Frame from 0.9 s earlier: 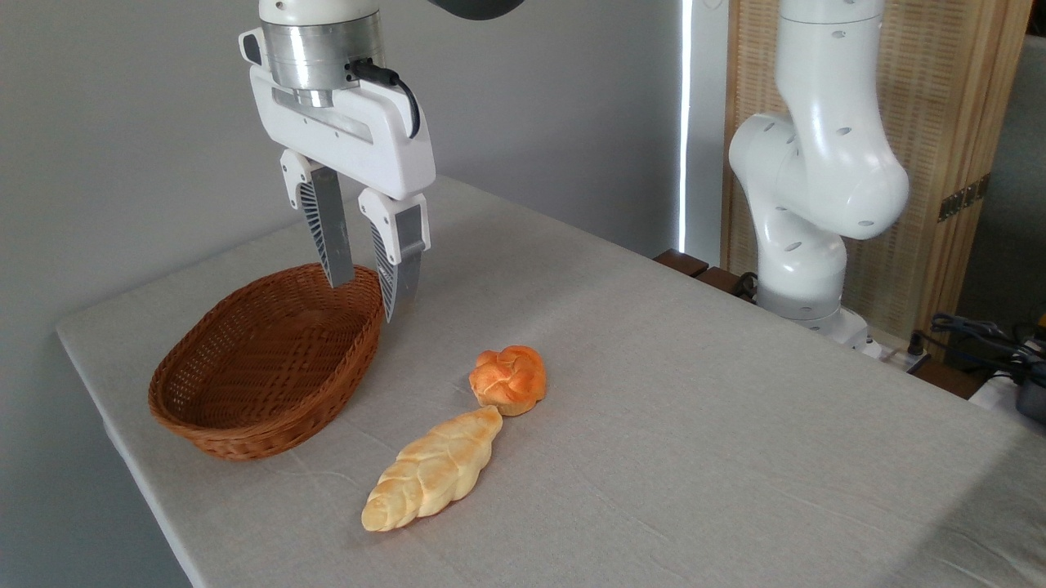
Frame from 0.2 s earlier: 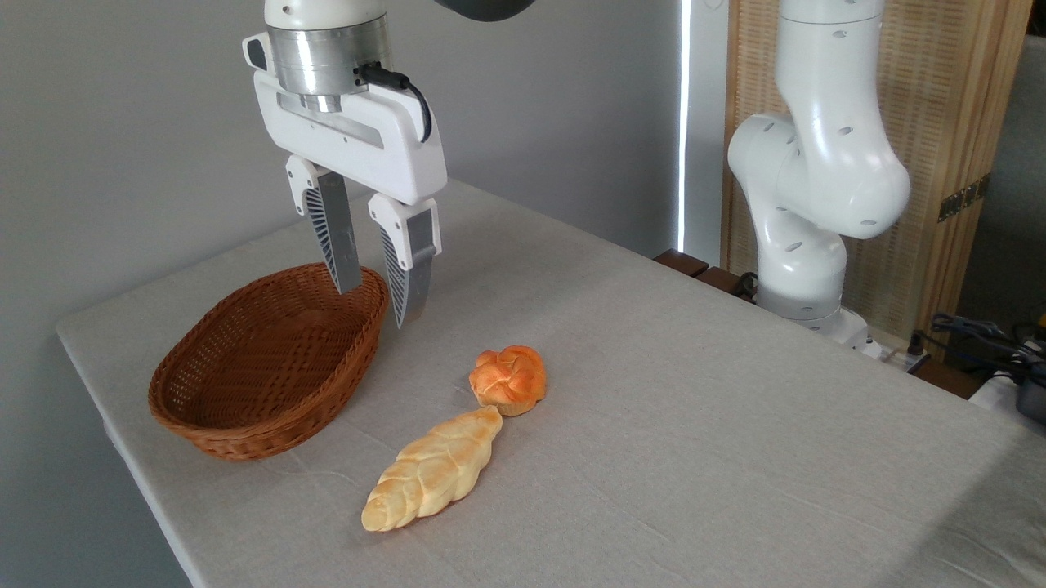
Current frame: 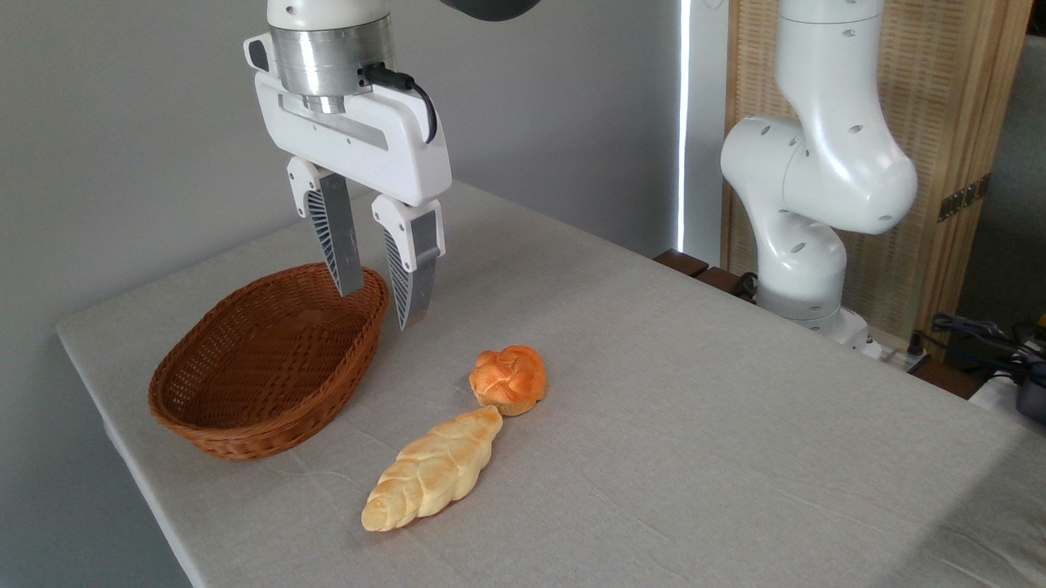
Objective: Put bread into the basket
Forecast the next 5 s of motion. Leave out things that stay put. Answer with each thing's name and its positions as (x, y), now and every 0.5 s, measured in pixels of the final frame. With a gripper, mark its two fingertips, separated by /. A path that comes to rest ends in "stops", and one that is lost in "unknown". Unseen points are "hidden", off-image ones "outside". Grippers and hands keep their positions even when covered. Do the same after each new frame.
round orange bread roll: (508, 379) (508, 379) (508, 379) (508, 379) (508, 379) (507, 379) (505, 376) (505, 374) (400, 316) (307, 305) (293, 366)
robot gripper: (351, 292)/(412, 327) (356, 290)/(415, 324) (366, 290)/(422, 323) (380, 302)/(427, 335) (469, 335)/(517, 363) (484, 366)/(528, 392) (489, 374)/(528, 400) (497, 376)/(517, 389) (391, 312)/(413, 327) (294, 304)/(323, 319) (275, 309)/(314, 341)

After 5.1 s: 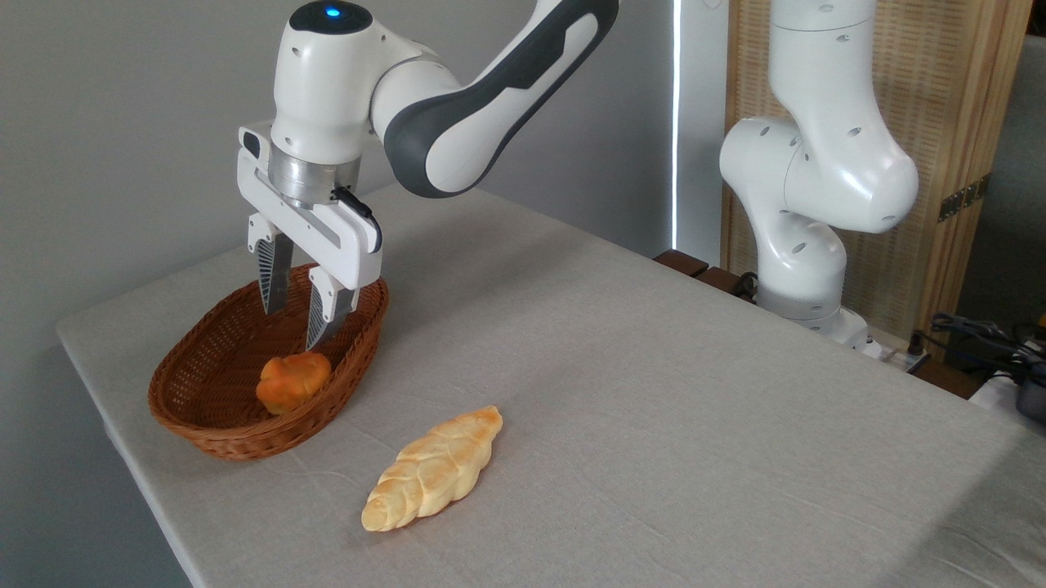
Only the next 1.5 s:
robot gripper: (275, 310)/(315, 346) (349, 311)/(393, 346) (416, 312)/(461, 349) (427, 320)/(481, 359)

